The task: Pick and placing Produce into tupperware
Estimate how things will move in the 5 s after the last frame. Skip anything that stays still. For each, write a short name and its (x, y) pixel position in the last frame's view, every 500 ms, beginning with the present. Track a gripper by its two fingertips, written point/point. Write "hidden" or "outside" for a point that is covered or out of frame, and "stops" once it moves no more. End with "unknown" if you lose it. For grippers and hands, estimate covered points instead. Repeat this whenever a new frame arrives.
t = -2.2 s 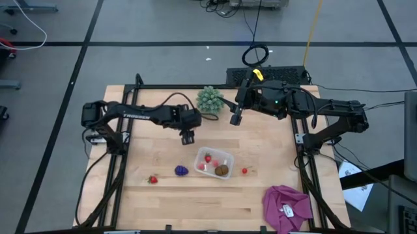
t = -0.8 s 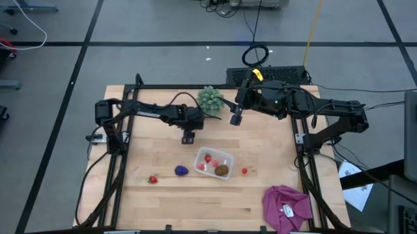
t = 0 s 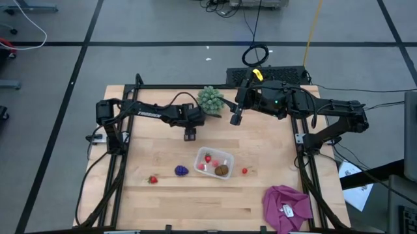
robot's left gripper: (194, 119)/(195, 128) (200, 119)/(204, 127) (202, 120)/(208, 126) (202, 120)/(209, 126) (202, 118)/(209, 124) stops

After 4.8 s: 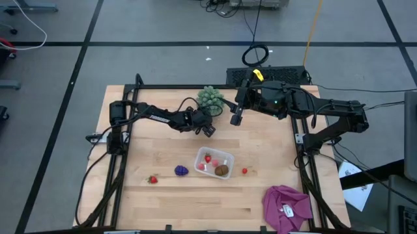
robot's left gripper: (203, 116)/(210, 122) (205, 118)/(210, 123) (207, 122)/(210, 125) (209, 131)/(211, 135) (206, 129)/(209, 133) (207, 132)/(210, 136) (209, 132)/(210, 137) stops

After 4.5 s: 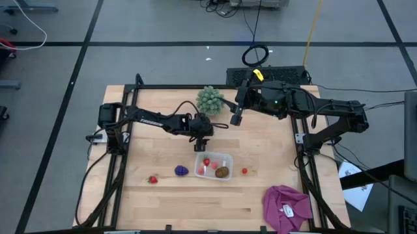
robot's left gripper: (209, 129)/(209, 139) (210, 129)/(210, 139) (210, 127)/(210, 137) (212, 128)/(212, 137) (212, 129)/(211, 138) (211, 131)/(211, 137) (210, 126)/(210, 131) (207, 137)/(207, 143) (212, 155)/(212, 161) (213, 159)/(213, 164) (214, 157)/(213, 166)

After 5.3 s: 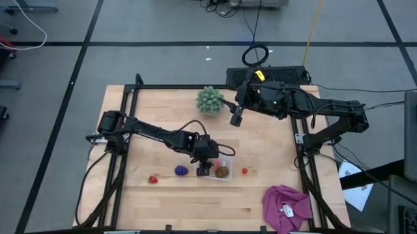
robot's left gripper: (213, 154)/(213, 164) (205, 140)/(206, 150) (182, 137)/(185, 146) (178, 157)/(180, 166) (179, 159)/(180, 169) (182, 158)/(183, 168) (182, 156)/(183, 170) (180, 161)/(182, 177) (180, 162)/(181, 178) (182, 163)/(183, 178) (182, 167)/(183, 175)
robot's right gripper: (218, 98)/(222, 87) (219, 99)/(222, 88) (231, 111)/(234, 101) (227, 108)/(230, 99) stops

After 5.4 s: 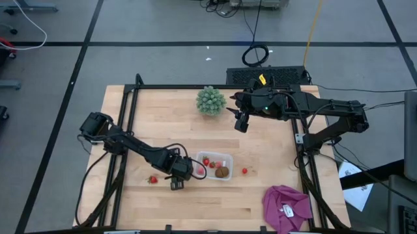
robot's left gripper: (182, 166)/(183, 176) (185, 162)/(186, 172) (204, 162)/(204, 173) (211, 164)/(211, 174) (212, 163)/(212, 173) (213, 162)/(212, 173) (214, 155)/(214, 170) (176, 153)/(180, 166) (157, 162)/(162, 175) (153, 168)/(153, 182) (155, 177)/(153, 192)

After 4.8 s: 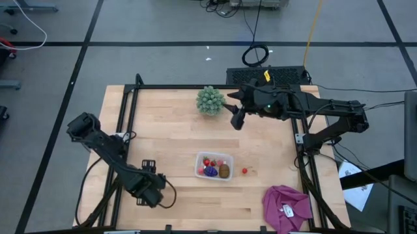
robot's left gripper: (153, 174)/(151, 189) (153, 175)/(150, 189) (158, 175)/(155, 188) (155, 172)/(152, 185) (155, 174)/(153, 186) (155, 177)/(154, 184) (155, 177)/(154, 184) (164, 174)/(164, 181) (190, 166)/(190, 173) (213, 163)/(212, 170) (220, 161)/(218, 168)
robot's right gripper: (223, 104)/(227, 96) (222, 103)/(227, 96) (222, 103)/(227, 96) (221, 106)/(226, 98) (221, 106)/(226, 98) (221, 106)/(226, 98) (221, 106)/(226, 98) (222, 106)/(226, 97) (220, 91)/(225, 83) (225, 84)/(230, 76) (226, 86)/(231, 78)

